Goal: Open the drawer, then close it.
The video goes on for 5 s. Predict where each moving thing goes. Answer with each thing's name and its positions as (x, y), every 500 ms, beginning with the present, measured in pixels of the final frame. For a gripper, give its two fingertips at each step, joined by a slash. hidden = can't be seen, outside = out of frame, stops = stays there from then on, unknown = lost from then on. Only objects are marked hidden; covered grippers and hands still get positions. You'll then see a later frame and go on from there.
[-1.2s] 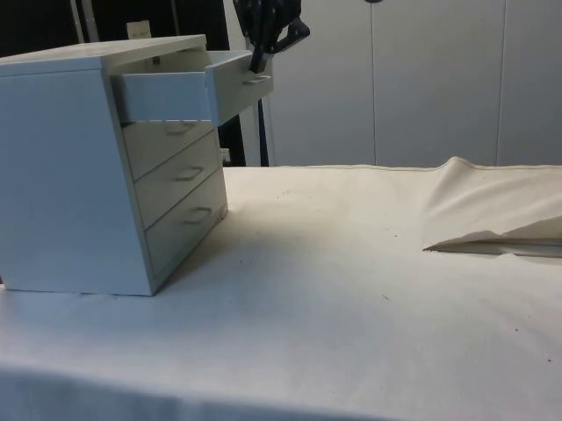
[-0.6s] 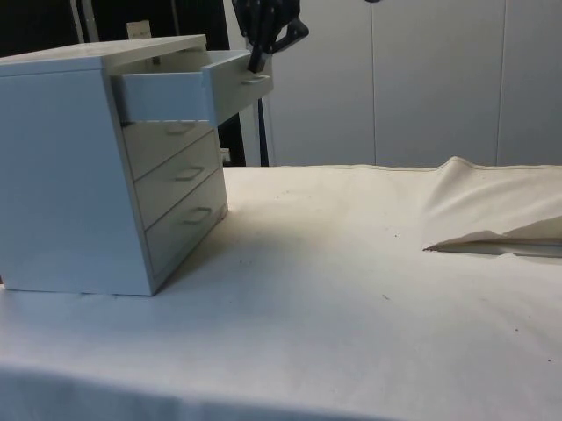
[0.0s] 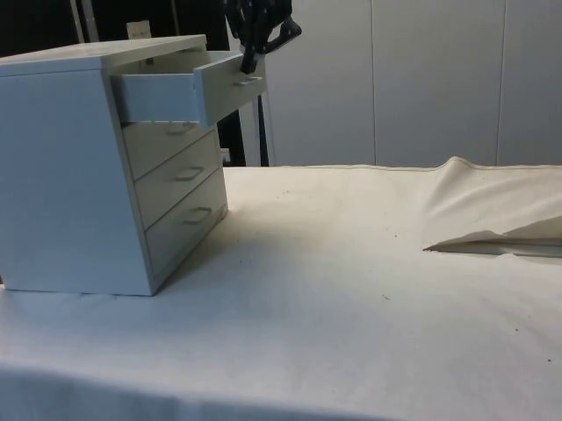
white drawer with handle: (179, 88) (177, 88) (177, 88) (174, 88) (169, 88) (166, 87) (164, 87) stops
black robot gripper: (243, 71)/(249, 73) (241, 71)/(248, 73) (241, 71)/(248, 73) (229, 70)/(235, 72) (208, 68)/(214, 70) (197, 68)/(203, 69) (201, 68)/(207, 70) (205, 68)/(212, 70) (227, 70)/(233, 72) (250, 71)/(256, 73) (262, 71)/(268, 73)

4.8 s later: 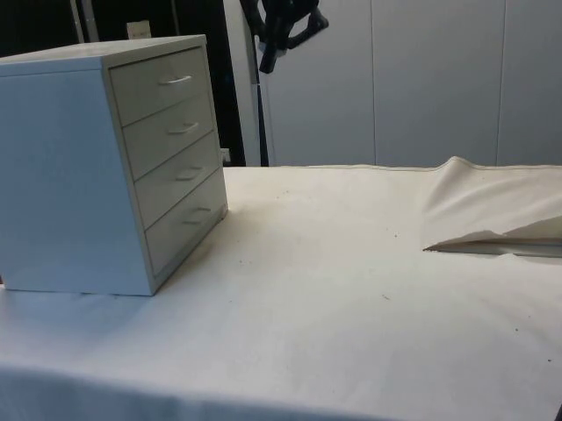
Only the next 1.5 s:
black robot gripper: (262, 71)/(268, 73) (262, 72)/(268, 75) (253, 67)/(278, 76) (246, 62)/(286, 78)

